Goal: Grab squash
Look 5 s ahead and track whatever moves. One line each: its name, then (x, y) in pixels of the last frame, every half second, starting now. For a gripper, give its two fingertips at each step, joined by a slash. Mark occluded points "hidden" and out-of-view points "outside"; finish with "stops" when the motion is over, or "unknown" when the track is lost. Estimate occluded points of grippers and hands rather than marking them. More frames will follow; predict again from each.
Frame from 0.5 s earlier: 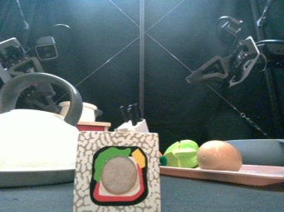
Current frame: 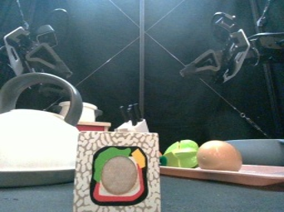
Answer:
left gripper: (71, 74)/(65, 94) (67, 63)/(67, 83) (64, 51)/(70, 72) (60, 39)/(72, 61) (58, 43)/(70, 65) (58, 45)/(69, 66) (57, 46)/(69, 67) (57, 47)/(68, 68) (56, 48)/(68, 69) stops
right gripper: (181, 73)/(183, 76) (155, 85)/(158, 88) (130, 97)/(133, 100) (105, 109)/(108, 112) (91, 119)/(107, 135) (85, 126)/(108, 143) (86, 129)/(112, 143) (86, 132)/(113, 144) (85, 135)/(115, 144) (85, 140)/(115, 148) (84, 146)/(115, 153)

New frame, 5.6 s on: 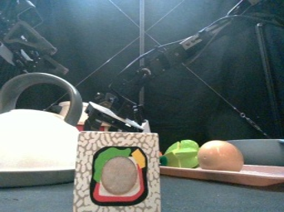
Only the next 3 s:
right gripper: (83, 152)/(112, 158) (84, 152)/(109, 157) (90, 148)/(109, 152) (89, 138)/(112, 144) (88, 139)/(115, 146) (88, 152)/(113, 156) (90, 155)/(113, 159)

